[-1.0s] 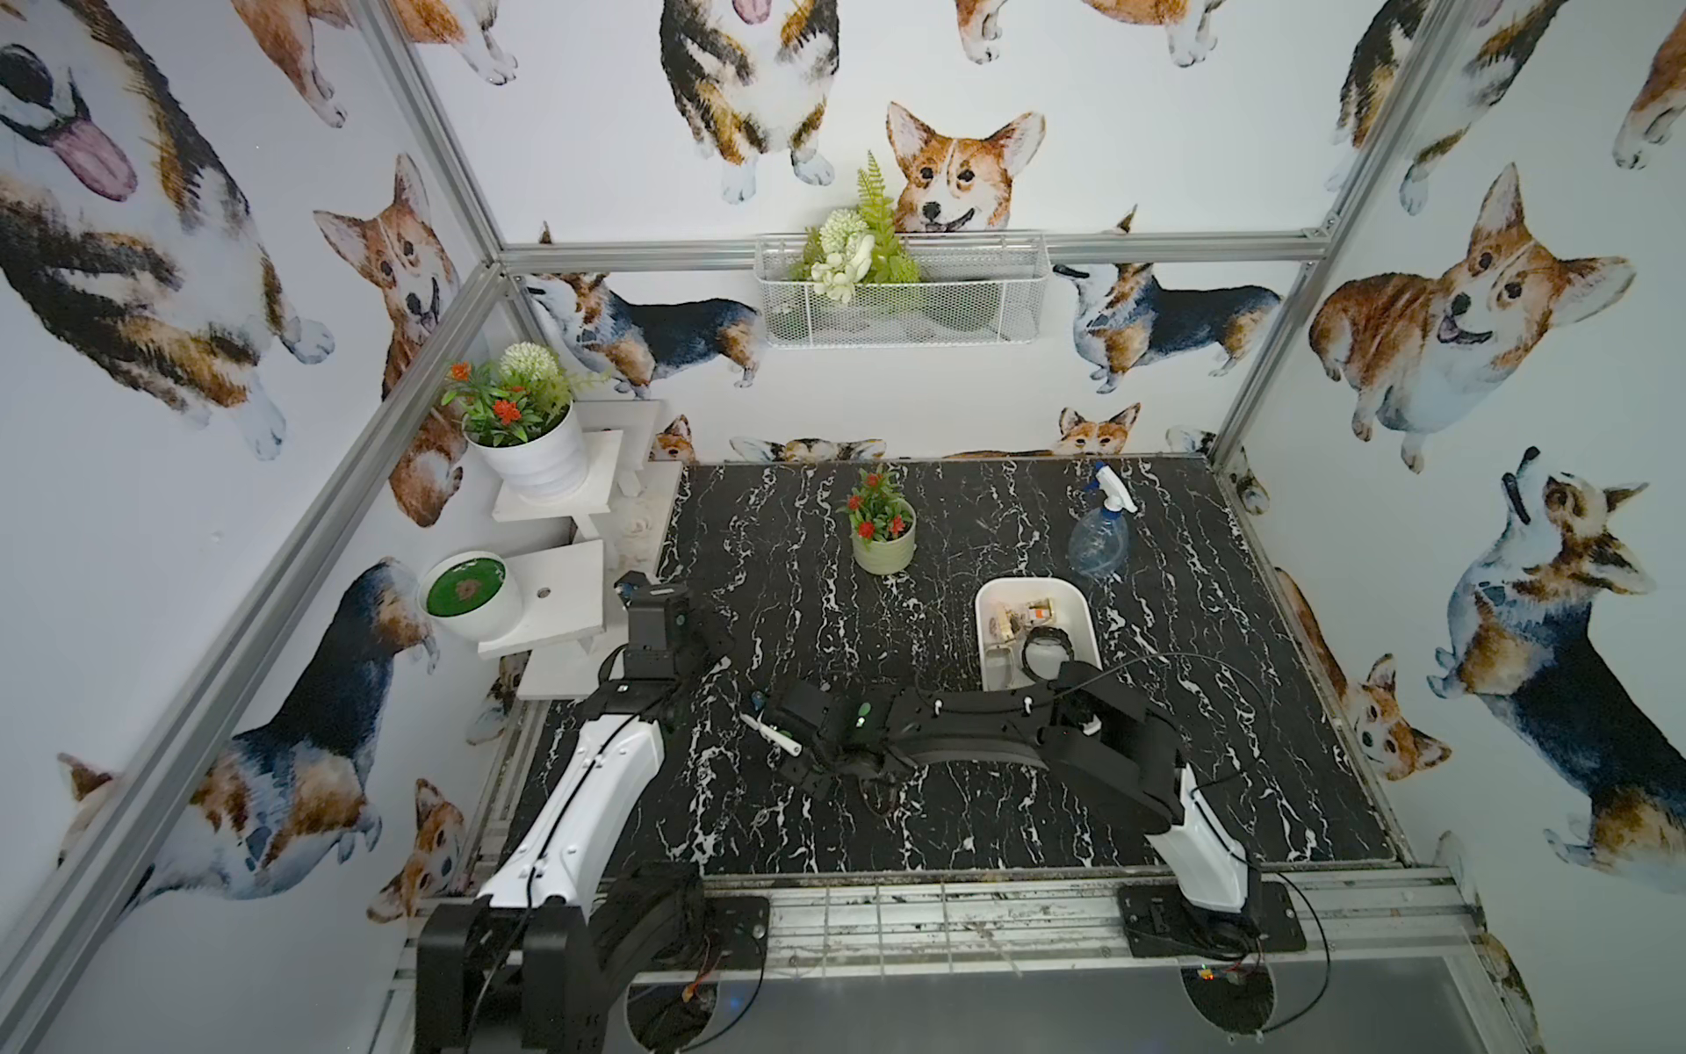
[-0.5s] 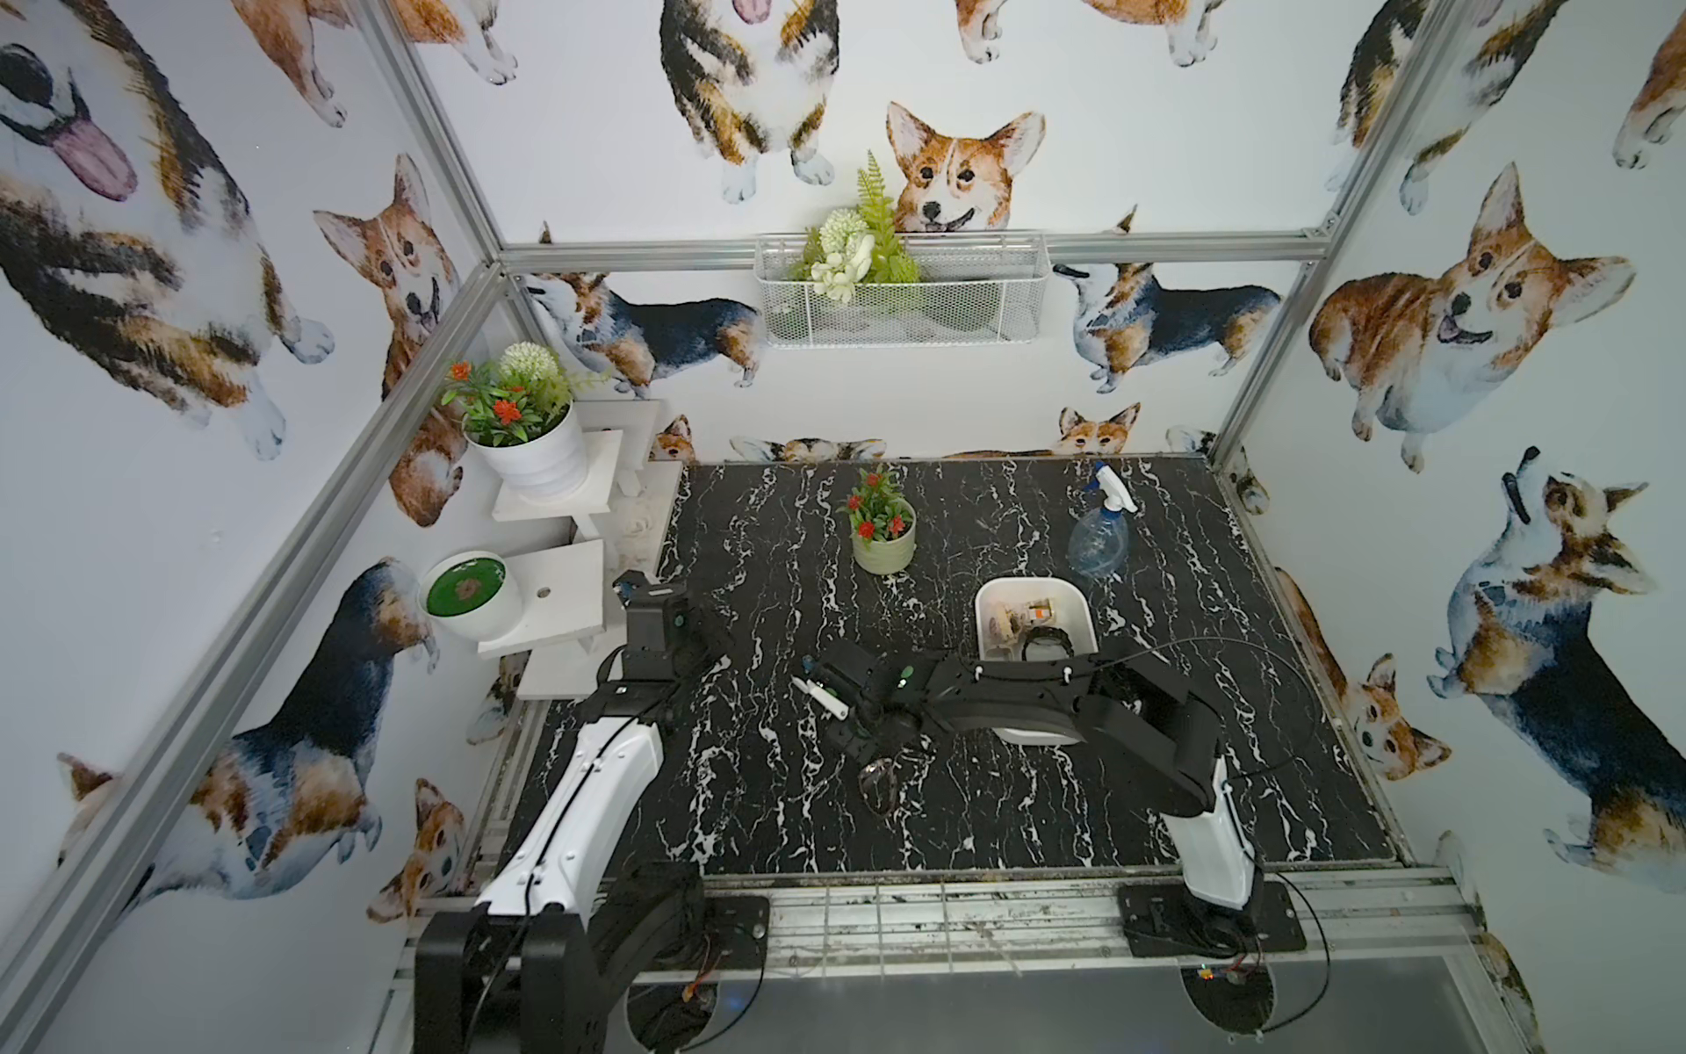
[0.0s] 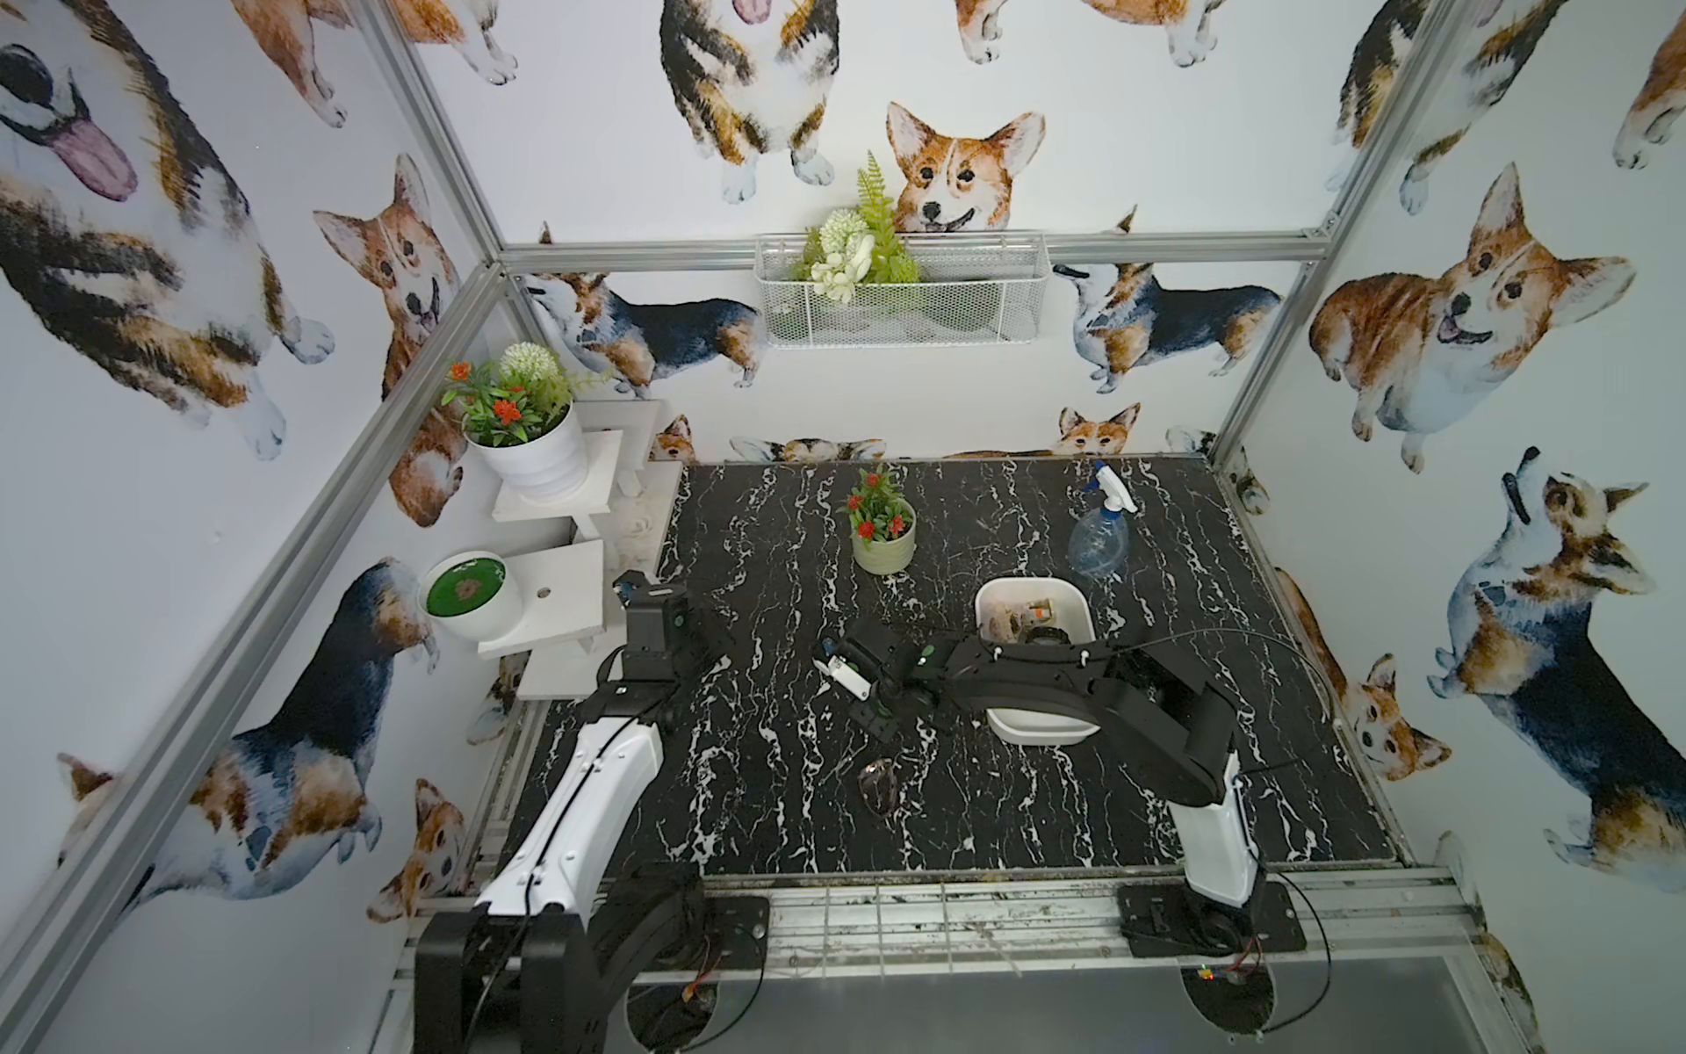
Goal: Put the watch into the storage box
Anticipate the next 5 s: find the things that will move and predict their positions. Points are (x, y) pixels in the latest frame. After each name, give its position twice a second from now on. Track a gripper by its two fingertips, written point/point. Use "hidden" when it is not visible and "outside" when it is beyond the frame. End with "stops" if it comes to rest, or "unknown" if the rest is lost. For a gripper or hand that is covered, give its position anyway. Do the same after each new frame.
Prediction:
left gripper: (722, 632)/(703, 622) (722, 632)/(703, 622) (722, 632)/(703, 622) (787, 632)/(772, 616) (837, 631)/(824, 610) (843, 627)/(832, 603) (840, 627)/(830, 603) (838, 627)/(828, 603) (808, 624)/(795, 603) stops
right gripper: (867, 727)/(877, 733) (872, 719)/(882, 725) (877, 717)/(888, 722) (949, 694)/(959, 699) (1006, 677)/(1017, 683) (1024, 678)/(1035, 686) (1016, 690)/(1028, 699) (1008, 689)/(1026, 705) (945, 709)/(966, 727) (877, 768)/(899, 784) (877, 769)/(892, 776)

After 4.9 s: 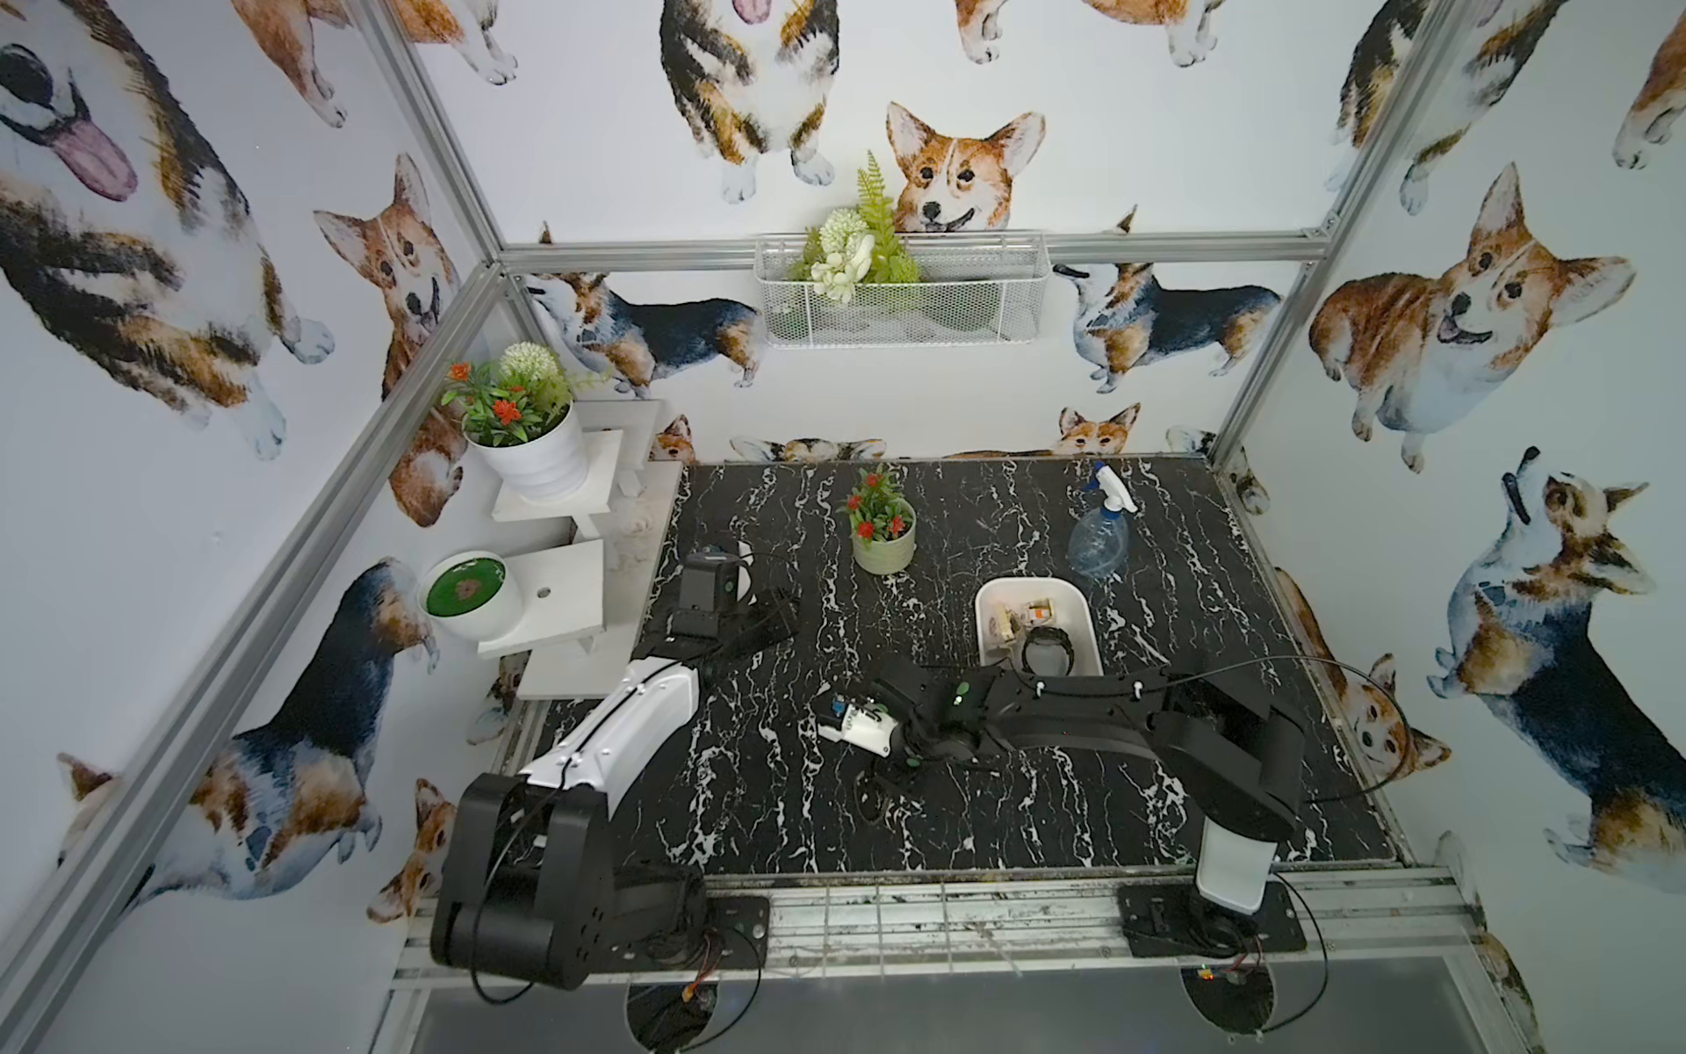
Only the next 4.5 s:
dark strap watch: (877, 785) (867, 775) hidden hidden (1046, 690) (1050, 698) stops
left gripper: (796, 624)/(782, 603) (796, 624)/(782, 603) (859, 632)/(848, 609) (896, 640)/(890, 614) (898, 640)/(893, 614) (891, 634)/(883, 608) (816, 578)/(803, 556) (728, 590)/(710, 574) (725, 640)/(707, 624) (730, 638)/(712, 623)
right gripper: (877, 772)/(893, 780) (877, 759)/(890, 767) (980, 690)/(993, 698) (1054, 693)/(1065, 703) (1053, 701)/(1063, 712) (1051, 698)/(1066, 718) (1053, 636)/(1073, 656) (1116, 605)/(1137, 617) (1134, 626)/(1155, 636) (1124, 636)/(1145, 647)

